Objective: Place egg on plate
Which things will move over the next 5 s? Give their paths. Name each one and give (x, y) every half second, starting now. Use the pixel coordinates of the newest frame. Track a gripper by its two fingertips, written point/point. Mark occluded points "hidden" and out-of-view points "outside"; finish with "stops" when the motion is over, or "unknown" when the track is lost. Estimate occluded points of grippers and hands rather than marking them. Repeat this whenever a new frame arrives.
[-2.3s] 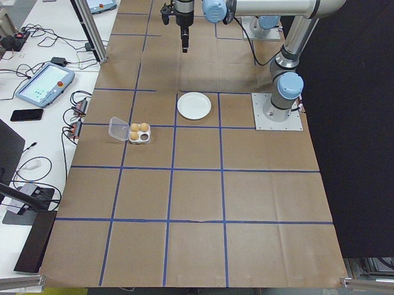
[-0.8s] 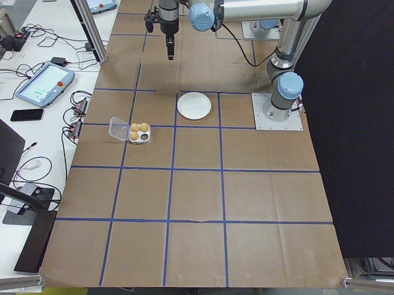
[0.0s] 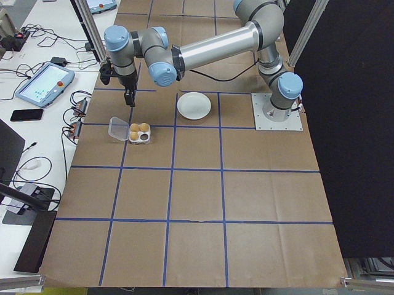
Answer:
brown egg: (145, 127) (145, 127) (145, 127) (145, 127) (145, 126) (145, 125) (145, 123) (156, 114) (174, 100) (183, 102) (192, 105)
robot's left gripper: (133, 106)/(135, 90) (135, 122)/(138, 107) (140, 132)/(142, 118) (141, 134)/(143, 122) (142, 133)/(143, 123) (143, 131)/(143, 126) (143, 129)/(143, 125) (146, 119)/(147, 116) (170, 104)/(170, 101) (189, 105)/(188, 100) (191, 109)/(190, 97)

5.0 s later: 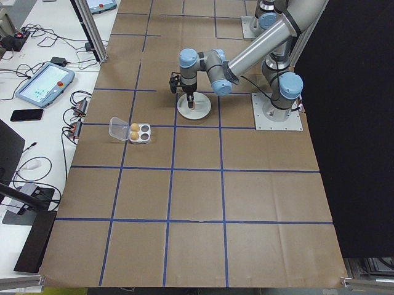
brown egg: (192, 105) (188, 104) (185, 104) (184, 103) (183, 103) (182, 103) (182, 103) (182, 103) hidden hidden hidden
robot's left gripper: (191, 110)/(190, 97) (189, 104)/(188, 91) (187, 93)/(186, 80) (169, 95)/(171, 81) (156, 112)/(163, 98) (142, 124)/(154, 111) (128, 126)/(146, 119) (121, 129)/(140, 126) (123, 132)/(141, 129) (126, 135)/(143, 132) (129, 137)/(143, 134)

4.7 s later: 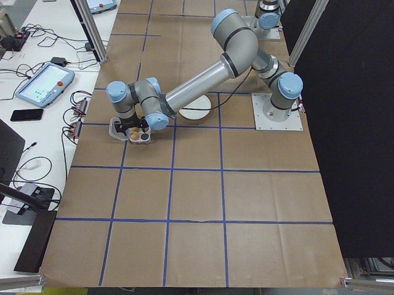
brown egg: (134, 135) (134, 135) (134, 135) (133, 132) (132, 129) (149, 118) (169, 105) (183, 99) (187, 104) (191, 109) (195, 112)
robot's left gripper: (127, 136)/(143, 133) (129, 137)/(143, 134) (130, 138)/(140, 136) (131, 138)/(138, 136) (129, 130)/(136, 129) (141, 116)/(148, 113) (168, 101)/(171, 97) (187, 105)/(188, 100) (190, 111)/(192, 99) (182, 106)/(183, 94) (171, 94)/(170, 80)

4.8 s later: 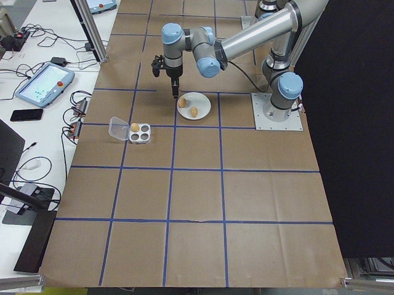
brown egg: (194, 112) (198, 112) (201, 111) stops
brown egg: (135, 127) (135, 127) (135, 127) (135, 127) (135, 127) (135, 127) (138, 125) (152, 113) (166, 102) (179, 93) (187, 100)
robot's left gripper: (175, 97)/(174, 84) (159, 96)/(158, 83) (133, 117)/(134, 103) (130, 133)/(132, 119) (133, 135)/(135, 125) (133, 133)/(134, 126) (133, 130)/(134, 126) (134, 121)/(135, 117) (157, 101)/(157, 97) (183, 97)/(183, 94) (189, 107)/(188, 95)

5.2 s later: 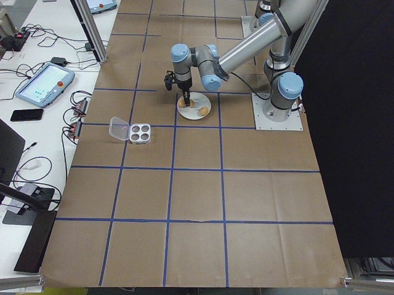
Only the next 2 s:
robot's left gripper: (187, 106)/(186, 94) (180, 90)/(179, 78) (180, 64)/(179, 52) (186, 53)/(185, 42) (186, 49)/(186, 36)

